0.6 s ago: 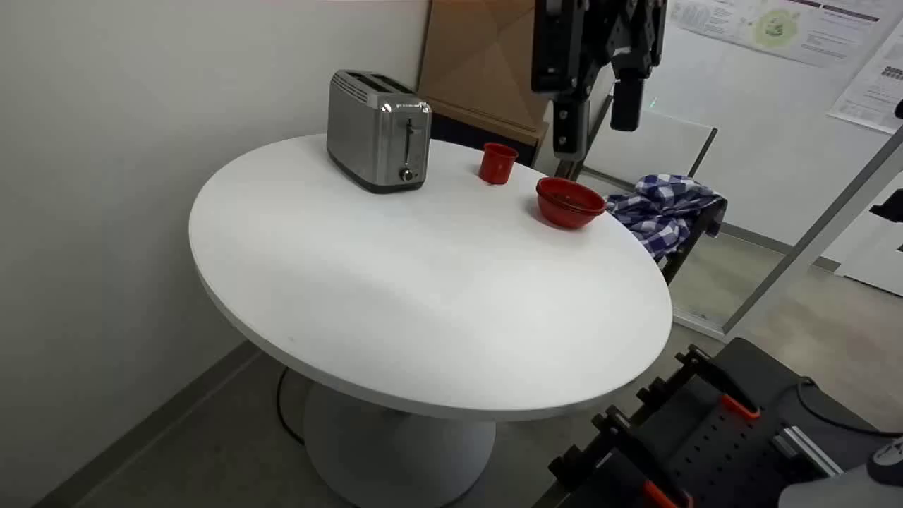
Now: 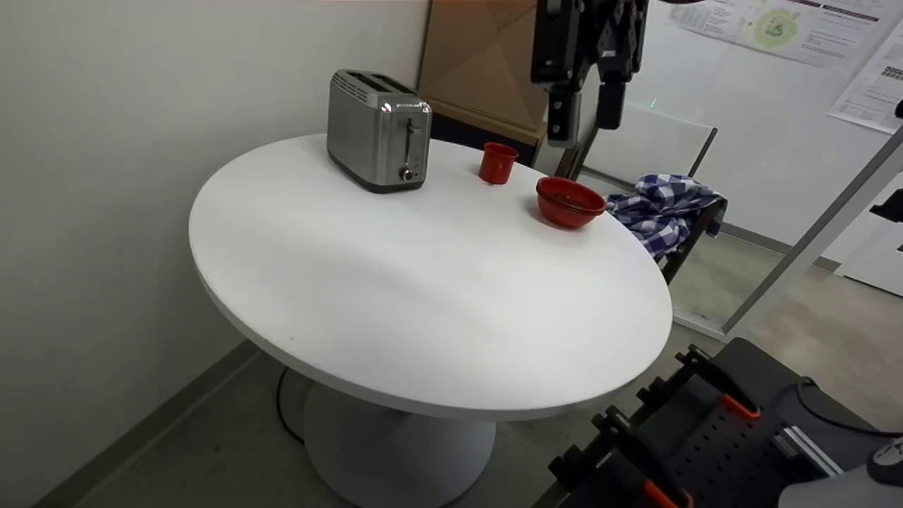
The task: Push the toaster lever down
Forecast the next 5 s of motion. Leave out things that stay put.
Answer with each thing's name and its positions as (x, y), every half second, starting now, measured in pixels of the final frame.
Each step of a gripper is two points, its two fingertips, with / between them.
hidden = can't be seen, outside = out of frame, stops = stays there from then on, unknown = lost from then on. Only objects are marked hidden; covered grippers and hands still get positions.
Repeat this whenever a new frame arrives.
toaster lever: (413, 128) (413, 128) (413, 128) (413, 128) (413, 128) (413, 128) (413, 128) (413, 128) (413, 132) (411, 144) (409, 160)
gripper: (604, 126)/(562, 143) (557, 103)/(527, 107) (524, 89)/(499, 95) (508, 89)/(485, 105) (469, 83)/(441, 100) (449, 90)/(424, 99) (431, 108)/(425, 109) (419, 121)/(418, 121) (415, 128)/(414, 128) (411, 137)/(411, 138) (410, 157)/(410, 158)

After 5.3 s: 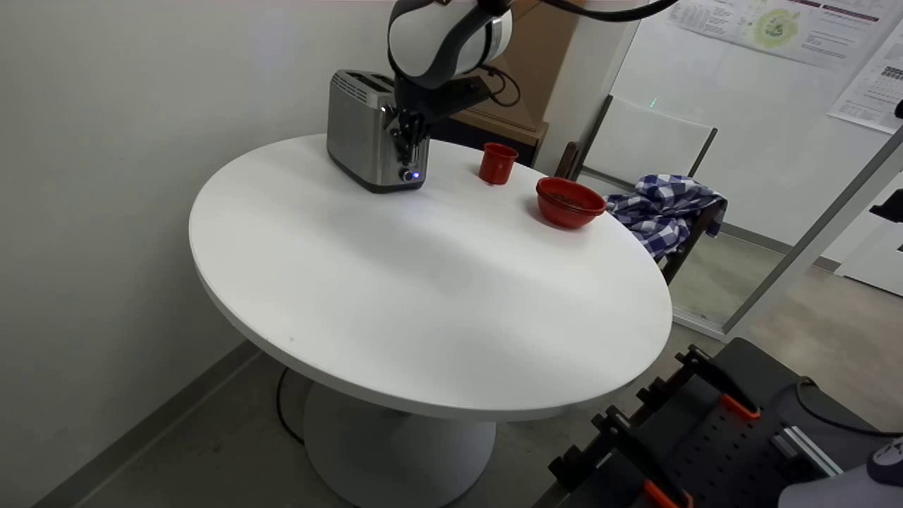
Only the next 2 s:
gripper: (410, 158)/(410, 158) (403, 154)/(387, 157) (428, 131)/(396, 129) (500, 126)/(474, 127) (579, 132)/(554, 144)

